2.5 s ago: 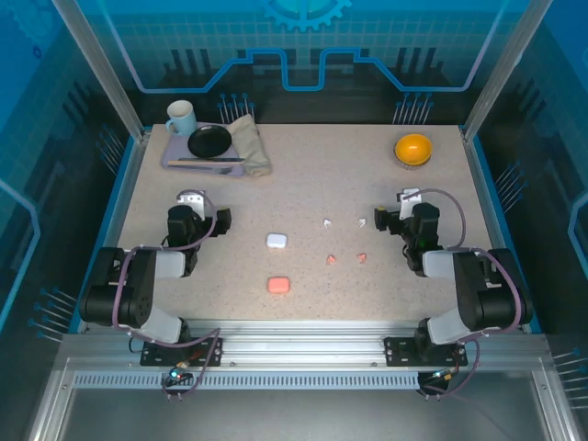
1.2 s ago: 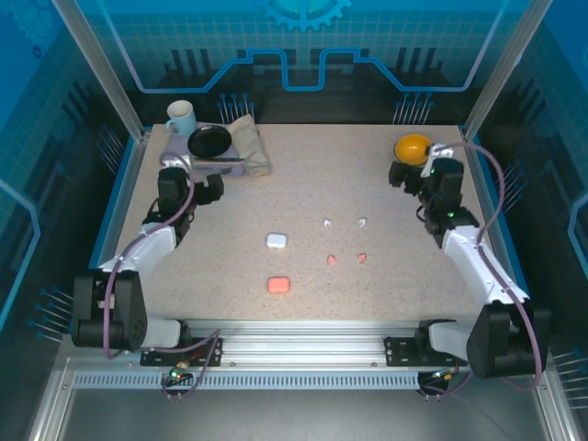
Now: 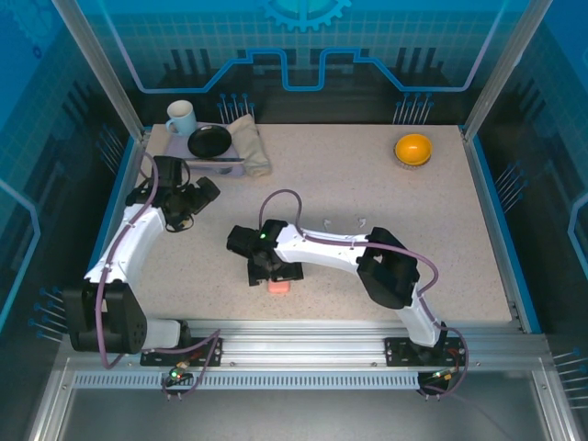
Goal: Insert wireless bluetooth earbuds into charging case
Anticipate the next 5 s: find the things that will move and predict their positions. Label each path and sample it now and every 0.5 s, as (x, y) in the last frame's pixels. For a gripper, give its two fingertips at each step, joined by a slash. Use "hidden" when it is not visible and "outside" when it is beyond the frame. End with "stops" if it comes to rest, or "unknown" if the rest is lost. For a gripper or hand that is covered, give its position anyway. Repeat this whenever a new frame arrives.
pink charging case: (278, 285) (278, 285) (278, 285) (278, 286) (285, 284) (294, 254) (293, 239) (290, 230) (287, 222) stops
robot's left gripper: (184, 215)/(210, 194) (183, 214)/(209, 195) (184, 217)/(210, 198) (184, 216)/(210, 197) (186, 216)/(212, 197) (206, 232)/(226, 211) (235, 245)/(250, 231) (253, 245)/(271, 239) (266, 231)/(281, 227) (275, 226)/(288, 223) (279, 223)/(287, 221)
robot's right gripper: (265, 273)/(295, 271) (269, 278)/(297, 277) (268, 279)/(293, 280) (270, 278)/(292, 280) (277, 276)/(297, 278) (290, 245)/(309, 251) (304, 215)/(320, 226) (290, 211)/(303, 224) (287, 210)/(299, 224) stops

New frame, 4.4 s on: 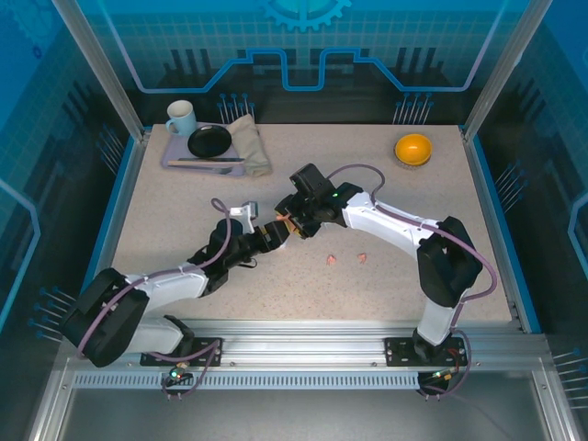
pink charging case: (287, 222) (285, 220) (283, 219) (282, 220) (288, 214) (295, 222) (296, 224) (297, 223) (297, 222) (300, 221) (303, 220)
robot's left gripper: (274, 227)/(287, 224) (278, 223)/(287, 221) (280, 220)/(285, 219) (280, 222)/(284, 221) (283, 214)/(287, 214) (292, 225)/(295, 225) (294, 224)/(297, 225) (292, 227)/(296, 227) (293, 224)/(296, 225) (296, 222)/(299, 223) (301, 221)/(304, 222)
robot's right gripper: (286, 210)/(297, 224) (283, 209)/(294, 224) (283, 207)/(294, 222) (285, 196)/(301, 219) (327, 193)/(351, 203) (318, 218)/(339, 217) (303, 213)/(323, 211) (313, 217)/(332, 217) (324, 219)/(338, 219) (318, 222)/(326, 223) (315, 215)/(322, 216)

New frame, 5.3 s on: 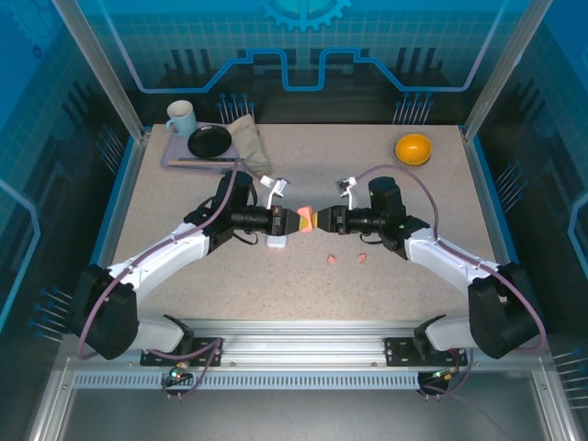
pink charging case: (305, 220) (307, 218) (309, 217) (310, 216) (314, 212) (322, 206) (320, 214) (311, 217) stops
robot's left gripper: (302, 221)/(305, 222) (304, 219)/(307, 220) (306, 218)/(309, 219) (307, 218)/(310, 218) (298, 210)/(315, 215) (292, 189)/(310, 195) (297, 211)/(311, 213) (303, 217)/(311, 218) (304, 223)/(309, 223) stops
robot's right gripper: (315, 215)/(321, 216) (315, 219)/(321, 220) (316, 217)/(320, 218) (318, 217)/(319, 217) (324, 213)/(324, 213) (342, 203)/(342, 203) (333, 211)/(333, 211) (325, 211)/(325, 211) stops

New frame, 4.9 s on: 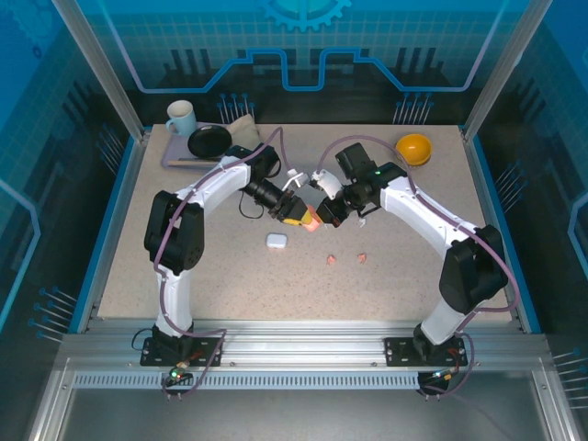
pink charging case: (311, 219) (311, 220) (304, 223) (290, 218) (283, 211) (277, 204) stops
robot's left gripper: (306, 225)/(309, 225) (306, 228)/(308, 228) (299, 230)/(301, 231) (286, 218)/(289, 222) (285, 212)/(289, 218) (275, 204)/(281, 209) (269, 200)/(275, 204) stops
robot's right gripper: (324, 214)/(324, 214) (324, 215)/(324, 215) (334, 195)/(349, 188) (350, 202)/(368, 203) (357, 216)/(376, 222) (341, 230)/(360, 235) (338, 244)/(355, 251) (332, 249)/(347, 259) (328, 247)/(341, 257) (330, 251)/(342, 260) (331, 252)/(341, 260)

